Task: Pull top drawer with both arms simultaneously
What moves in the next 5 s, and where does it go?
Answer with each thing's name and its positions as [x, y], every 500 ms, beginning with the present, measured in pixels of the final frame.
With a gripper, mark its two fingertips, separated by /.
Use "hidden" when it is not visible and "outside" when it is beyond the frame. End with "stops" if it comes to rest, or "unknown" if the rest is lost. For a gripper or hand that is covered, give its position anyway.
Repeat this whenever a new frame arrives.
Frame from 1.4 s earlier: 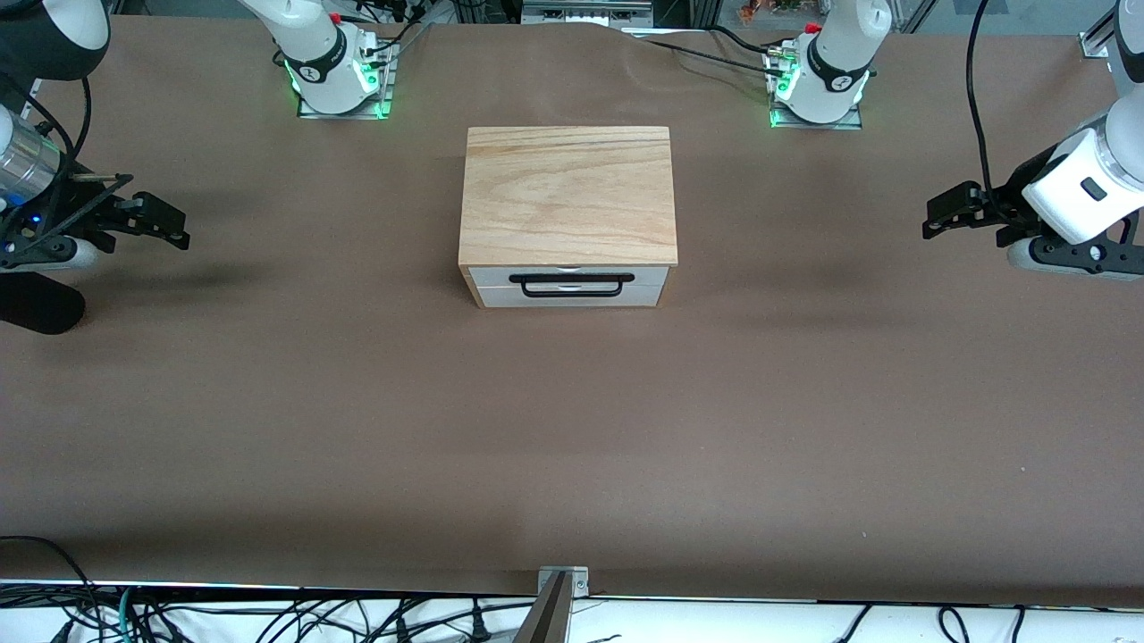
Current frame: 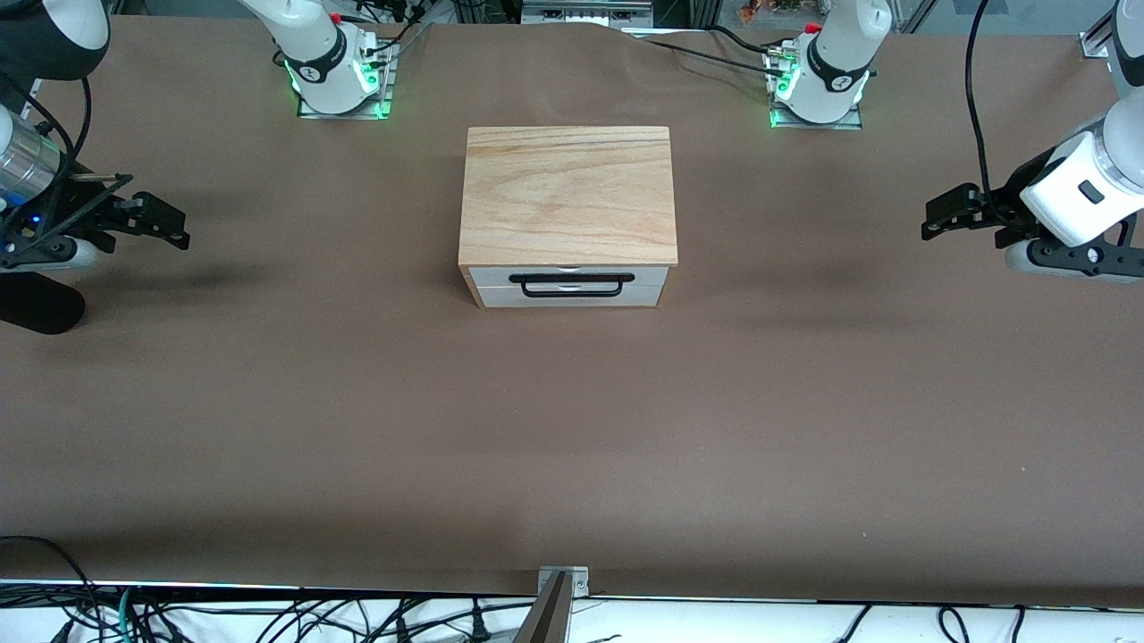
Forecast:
robot's left gripper: [925, 233]/[992, 241] [922, 236]/[989, 244] [892, 251]/[953, 260] [799, 276]/[843, 284] [741, 304]/[771, 320] [678, 316]/[693, 341] [651, 305]/[656, 330] [628, 290]/[631, 312] [613, 286]/[615, 298] stops
robot's right gripper: [115, 247]/[182, 244] [120, 250]/[187, 247] [193, 256]/[245, 249] [310, 265]/[338, 253] [422, 297]/[431, 284] [486, 301]/[493, 281] [531, 299]/[536, 282] stops

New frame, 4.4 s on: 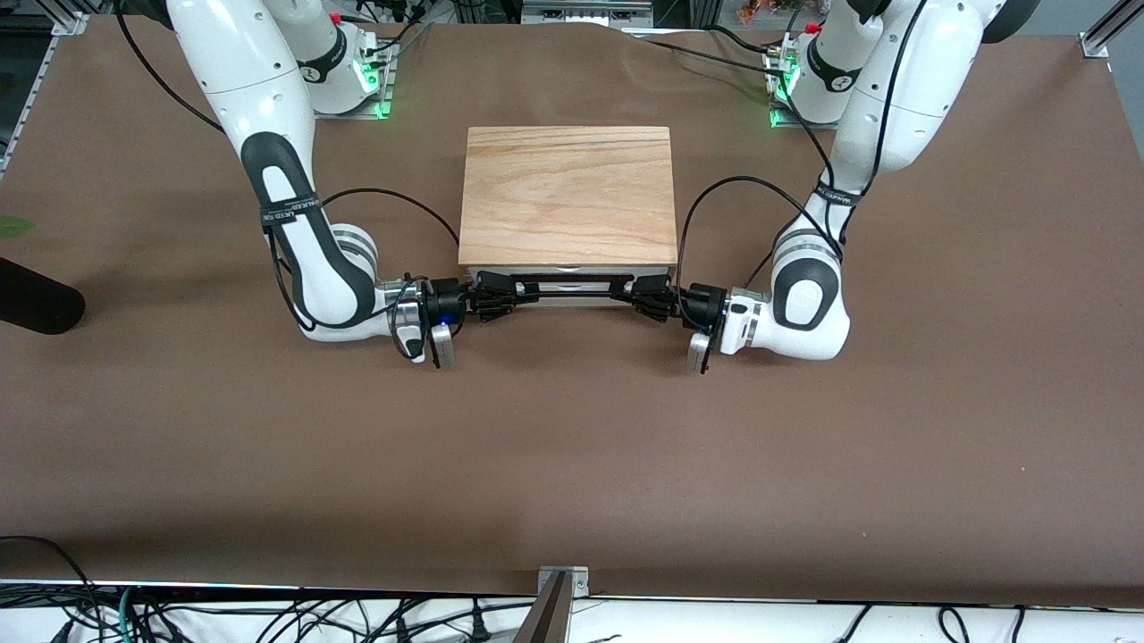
white-fronted wooden top drawer with black handle: [568, 214] [568, 226] [568, 238] [568, 258] [567, 288] [567, 296] stops
robot's left gripper: [609, 286]/[610, 292] [609, 287]/[610, 291] [609, 302]/[610, 306] [609, 337]/[610, 341] [608, 366]/[610, 370] [609, 378]/[610, 381] [610, 380]/[612, 383] [625, 399]/[633, 408] [626, 400]/[635, 409] [645, 400]/[660, 410] [737, 389]/[761, 405]
robot's right gripper: [538, 294]/[539, 289] [537, 294]/[538, 289] [536, 308]/[537, 303] [535, 343]/[535, 339] [534, 371]/[535, 368] [534, 384]/[535, 380] [535, 385]/[536, 381] [529, 390]/[532, 378] [486, 393]/[496, 373] [354, 381]/[374, 363] [248, 319]/[300, 306]

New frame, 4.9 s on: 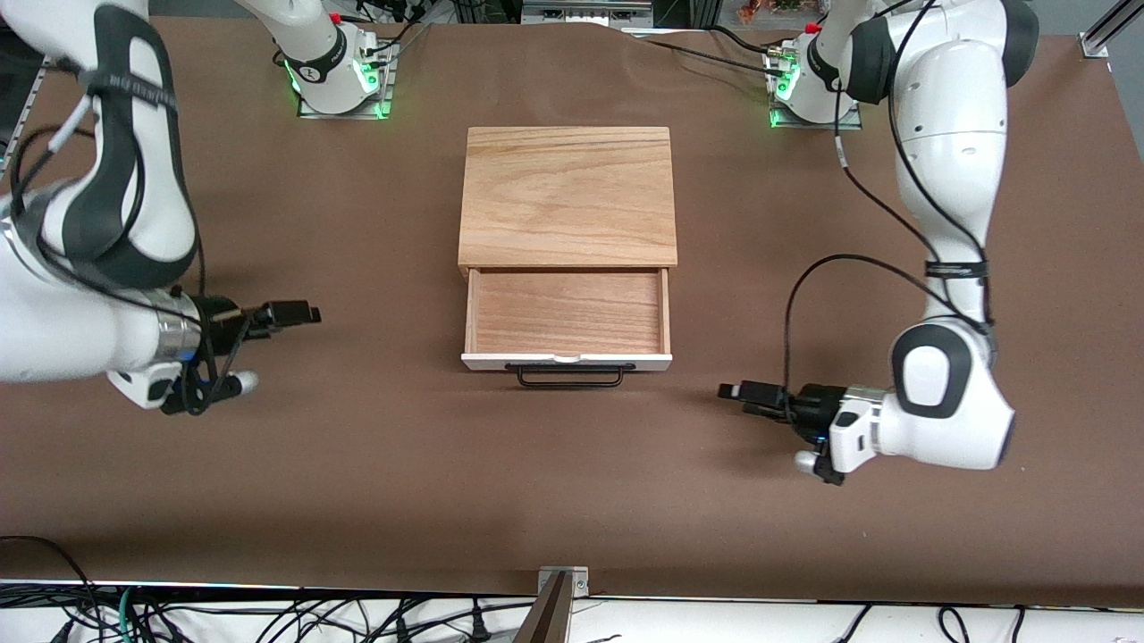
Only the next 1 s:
robot's left gripper: [721, 390]/[743, 404] [840, 380]/[883, 405] [965, 342]/[1034, 371]
robot's right gripper: [266, 330]/[313, 315] [156, 269]/[223, 261] [120, 229]/[185, 229]

